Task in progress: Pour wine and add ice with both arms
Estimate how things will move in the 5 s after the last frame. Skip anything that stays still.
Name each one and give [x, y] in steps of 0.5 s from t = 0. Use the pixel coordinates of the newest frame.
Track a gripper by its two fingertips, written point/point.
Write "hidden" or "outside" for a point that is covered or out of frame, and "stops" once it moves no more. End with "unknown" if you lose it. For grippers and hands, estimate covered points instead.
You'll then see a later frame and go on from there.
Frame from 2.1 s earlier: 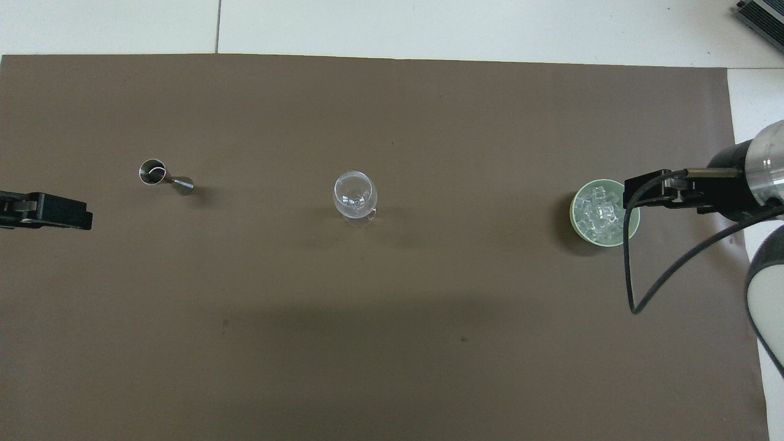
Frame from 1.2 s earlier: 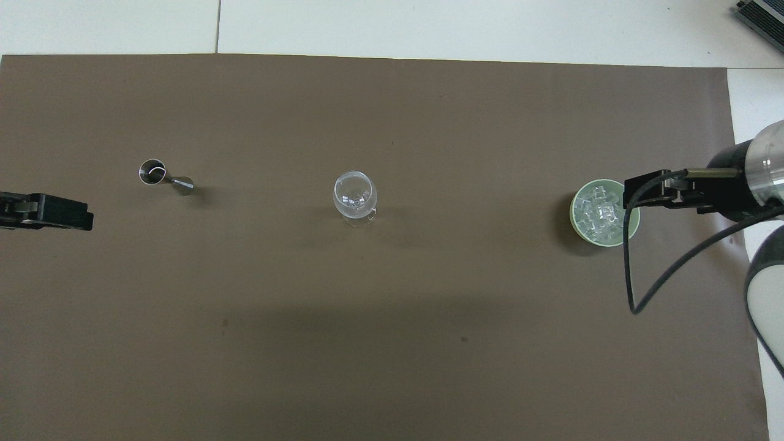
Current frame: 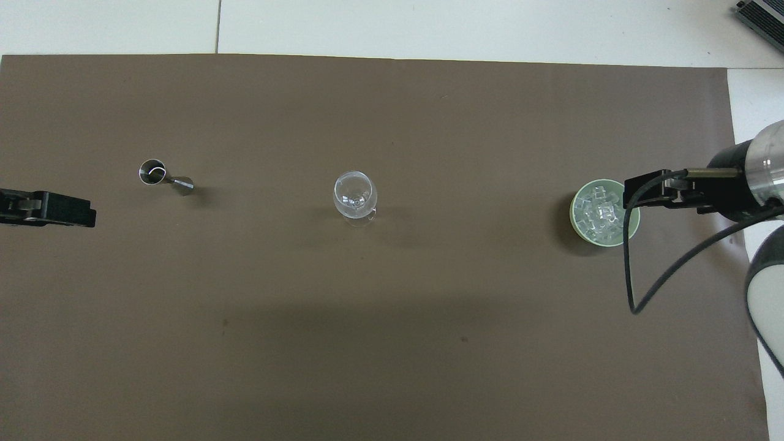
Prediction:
robot's left gripper: [87, 217]/[15, 217] [87, 217]/[15, 217] [82, 218]/[10, 218] [73, 224]/[9, 233] [82, 217]/[33, 244] [87, 222]/[46, 262] [99, 222]/[71, 273] [93, 218]/[76, 275] [97, 218]/[87, 276] [95, 211]/[93, 268] [93, 200]/[99, 257]

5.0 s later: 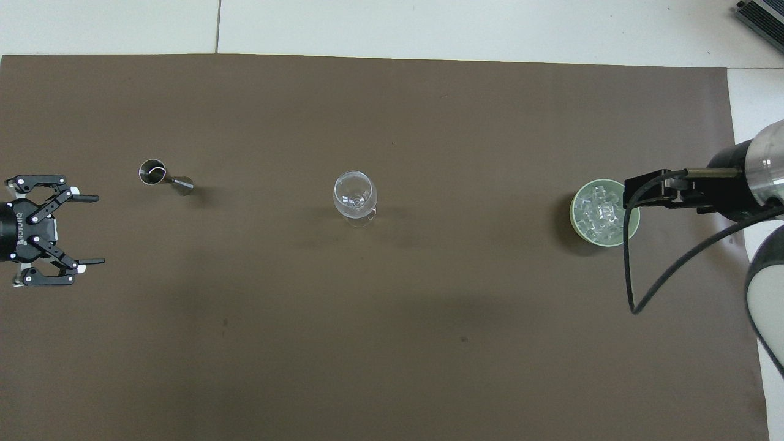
robot's left gripper: [93, 200]/[99, 257] [96, 199]/[103, 255] [97, 195]/[107, 250] [103, 189]/[117, 239] [99, 183]/[120, 227] [106, 186]/[130, 222] [126, 193]/[147, 227] [139, 188]/[160, 223] [144, 182]/[167, 215] [152, 175]/[177, 206] [158, 171]/[184, 202]

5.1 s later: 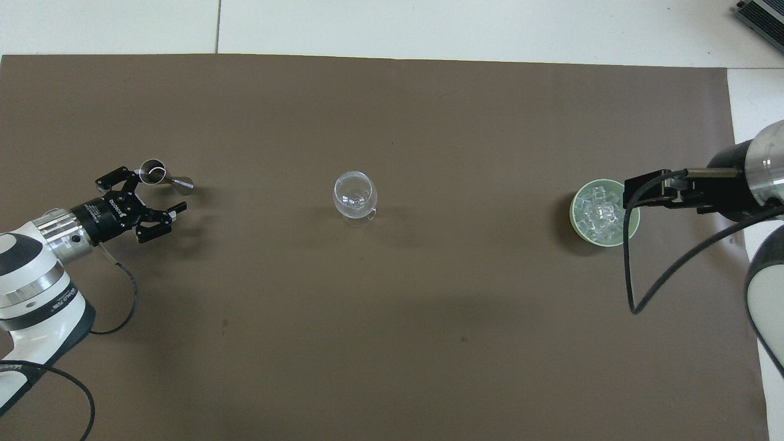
steel jigger: [164, 178] [164, 178] [164, 178] [167, 180] [168, 175] [173, 160] [195, 145] [228, 135] [263, 136] [294, 135] [314, 129]
robot's left gripper: [157, 170]/[183, 202] [158, 170]/[183, 199] [167, 171]/[186, 192] [172, 175]/[181, 185] [172, 172]/[178, 178] [176, 156]/[183, 163] [196, 139]/[204, 146] [232, 129]/[240, 137] [266, 132]/[274, 140] [299, 130]/[306, 140] [315, 124]/[323, 134]

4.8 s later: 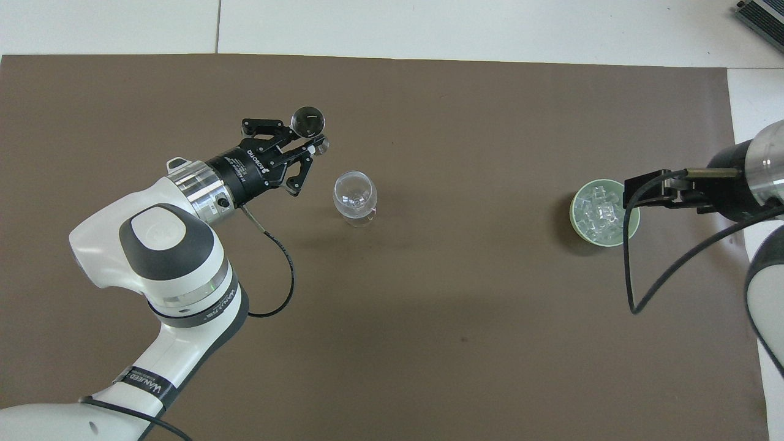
steel jigger: [311, 129] [320, 131] [331, 136] [336, 139] [338, 142] [337, 144] [338, 147] [341, 150] stops
robot's left gripper: [311, 124]/[319, 134] [317, 127]/[325, 137] [327, 130]/[334, 141] [333, 132]/[340, 143] [333, 130]/[339, 142] [332, 131]/[338, 143] [334, 132]/[338, 144] [337, 135]/[340, 147] stops

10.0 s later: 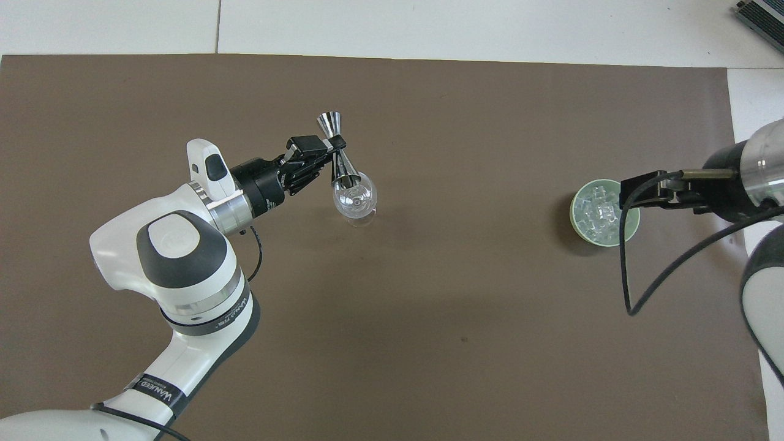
steel jigger: [341, 151] [337, 149] [333, 147] [329, 145] [310, 140] [291, 150] [283, 171] [248, 191] [190, 208] [165, 215] [151, 219]
robot's left gripper: [340, 138]/[338, 145] [337, 136]/[335, 144] [330, 132]/[330, 142] [324, 128]/[327, 139] [307, 122]/[312, 134] [291, 135]/[297, 147] [288, 158]/[293, 170] [255, 181]/[259, 194] [201, 198]/[204, 211] [173, 208]/[177, 219] [159, 213]/[163, 223]
robot's right gripper: [693, 205]/[624, 201] [693, 205]/[624, 201] [693, 205]/[625, 201] [696, 205]/[627, 201] [708, 205]/[640, 198] [716, 204]/[647, 196] [716, 203]/[648, 196] [716, 204]/[647, 196] [716, 205]/[647, 198] [721, 192]/[653, 188] [700, 164]/[639, 164]

